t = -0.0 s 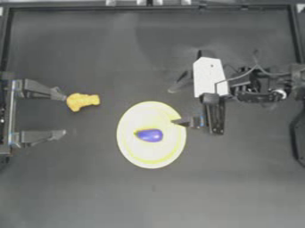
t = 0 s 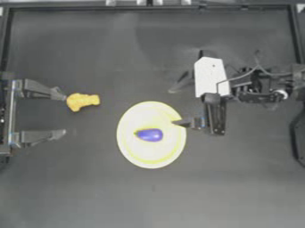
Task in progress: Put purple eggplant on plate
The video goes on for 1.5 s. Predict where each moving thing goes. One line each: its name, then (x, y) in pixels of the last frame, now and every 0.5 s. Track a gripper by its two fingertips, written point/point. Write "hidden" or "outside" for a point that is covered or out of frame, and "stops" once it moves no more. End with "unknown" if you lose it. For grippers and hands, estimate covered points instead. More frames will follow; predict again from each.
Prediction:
right gripper: (169, 91)/(171, 122) (182, 91)/(183, 123) (196, 91)/(196, 123) (209, 90)/(208, 124)

